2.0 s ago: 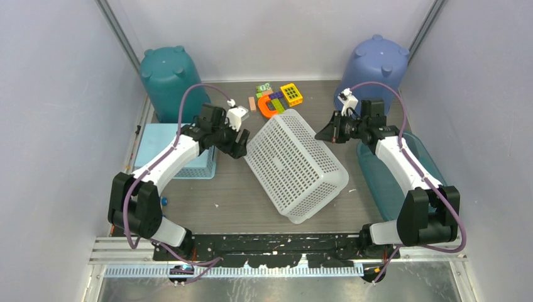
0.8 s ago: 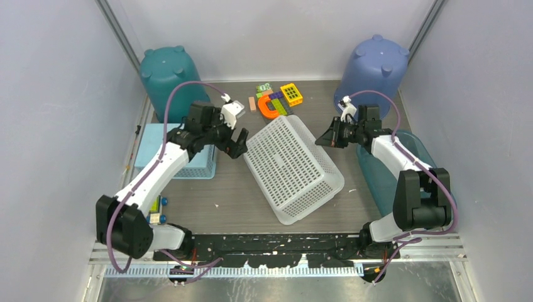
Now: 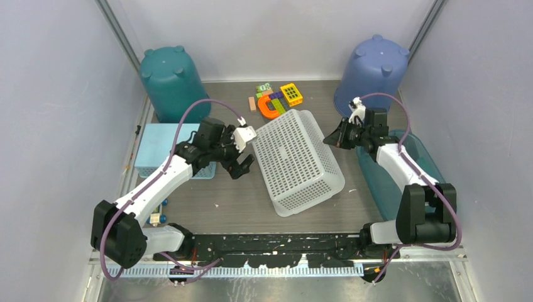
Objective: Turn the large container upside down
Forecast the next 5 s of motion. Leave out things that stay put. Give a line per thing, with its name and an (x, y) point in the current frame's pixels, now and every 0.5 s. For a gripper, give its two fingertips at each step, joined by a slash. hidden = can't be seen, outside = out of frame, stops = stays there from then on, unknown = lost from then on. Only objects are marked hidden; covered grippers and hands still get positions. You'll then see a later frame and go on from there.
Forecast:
white perforated basket: (297, 164) (297, 162) (299, 163) (300, 164) (299, 164) (297, 166) (296, 167) (294, 168) (291, 169) (288, 171) (286, 172)
robot's right gripper: (325, 141)/(326, 141) (326, 140)/(327, 140) (328, 145)/(328, 145) (332, 148)/(332, 148) (330, 150)/(330, 150) (329, 153)/(329, 153) (328, 155)/(328, 155) (328, 157)/(328, 157) (323, 160)/(323, 160) (320, 161)/(320, 161) (326, 147)/(329, 147)

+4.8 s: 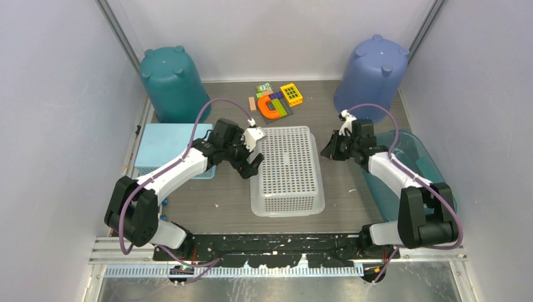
white perforated basket: (286, 172) (286, 172) (286, 172) (286, 172) (286, 172) (286, 172) (288, 172) (298, 171) (316, 168) (322, 167) (322, 168)
translucent teal tub: (406, 180) (406, 180) (406, 180) (403, 179) (395, 176) (388, 173) (380, 141) (373, 125) (369, 117) (355, 115) (337, 115)
robot's left gripper: (245, 155)/(258, 172) (245, 155)/(258, 172) (245, 156)/(258, 173) (245, 156)/(258, 173) (245, 156)/(257, 173) (245, 156)/(257, 173) (247, 154)/(259, 172) (260, 156)/(269, 174) (282, 154)/(289, 173) (287, 153)/(293, 174) (223, 113)/(241, 132)
robot's right gripper: (322, 153)/(323, 153) (334, 136)/(345, 135) (349, 163)/(368, 157) (354, 180)/(366, 176) (360, 180)/(364, 179) (364, 163)/(368, 162) (367, 145)/(372, 143) (365, 137)/(369, 135) (362, 129)/(367, 127) (360, 124)/(365, 122) (330, 121)/(333, 118)

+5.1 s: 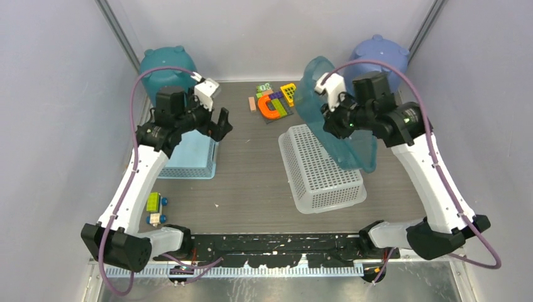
translucent teal tub: (336, 115) (333, 130) (331, 142) (330, 142) (329, 143) (322, 150) (306, 147) (273, 124) (222, 131) (195, 138) (179, 141)
robot's left gripper: (213, 112)/(233, 127) (217, 107)/(238, 115) (240, 116)/(257, 119) (266, 125)/(285, 132) (270, 133)/(287, 140) (271, 134)/(275, 136) (260, 122)/(264, 124) (222, 109)/(227, 109) (170, 126)/(175, 126) (136, 141)/(141, 141) (130, 140)/(134, 139)
robot's right gripper: (325, 128)/(328, 124) (316, 164)/(317, 160) (313, 176)/(314, 165) (313, 180)/(316, 154) (327, 173)/(335, 144) (331, 174)/(339, 146) (332, 173)/(341, 145) (331, 169)/(341, 142) (328, 168)/(339, 141) (326, 171)/(336, 144) (325, 172)/(335, 145)

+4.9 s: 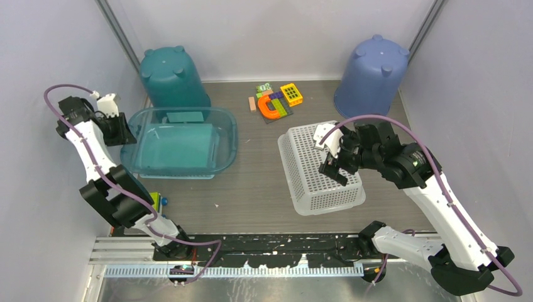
white perforated basket: (321, 169) (321, 169) (321, 169) (321, 169) (321, 169) (321, 169) (321, 169) (322, 169) (325, 167) (335, 169) (347, 174)
robot's left gripper: (130, 141)/(135, 140) (128, 136)/(133, 136) (128, 138)/(133, 137) (120, 139)/(135, 135) (115, 126)/(139, 122) (158, 114)/(181, 121) (190, 127)/(209, 137) stops
robot's right gripper: (326, 172)/(335, 145) (325, 173)/(334, 146) (324, 174)/(334, 147) (323, 174)/(332, 147) (311, 163)/(324, 139) (303, 148)/(318, 127) (295, 152)/(310, 132) (293, 154)/(309, 136) (297, 150)/(314, 137) (310, 151)/(327, 140) (320, 155)/(337, 144)

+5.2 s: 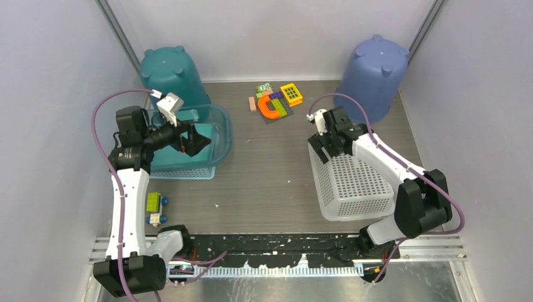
white perforated basket: (351, 176) (362, 177) (372, 177) (378, 177) (386, 178) (389, 178) (390, 180) stops
robot's right gripper: (324, 158)/(342, 146) (335, 157)/(353, 145) (344, 156)/(362, 146) (352, 157)/(371, 146) (361, 157)/(380, 147) (364, 157)/(383, 147) (365, 159)/(384, 149) (365, 160)/(384, 150) (365, 163)/(385, 153) (368, 143)/(390, 133) (340, 139)/(362, 124)

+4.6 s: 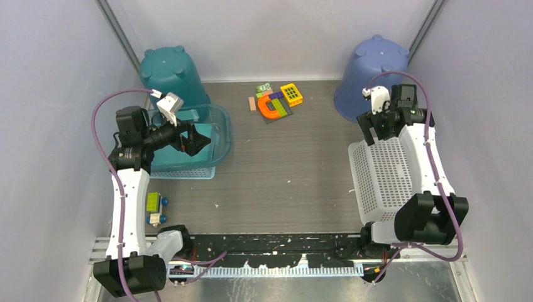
translucent teal tub: (177, 138) (177, 138) (177, 138) (177, 138) (177, 138) (176, 138) (175, 140) (173, 137) (183, 135) (196, 134) (221, 136)
robot's left gripper: (192, 126)/(211, 138) (192, 126)/(211, 138) (193, 130)/(211, 145) (212, 145)/(225, 167) (213, 152)/(223, 168) (217, 158)/(220, 164) (218, 160)/(220, 165) (215, 154)/(217, 158) (219, 149)/(221, 154) (225, 151)/(227, 156) (243, 156)/(243, 161)
robot's right gripper: (367, 140)/(390, 131) (334, 141)/(355, 125) (308, 156)/(323, 136) (307, 166)/(321, 146) (307, 165)/(320, 146) (307, 166)/(320, 147) (308, 166)/(321, 146) (308, 165)/(321, 146) (308, 165)/(321, 146) (309, 164)/(322, 144) (316, 156)/(327, 128)

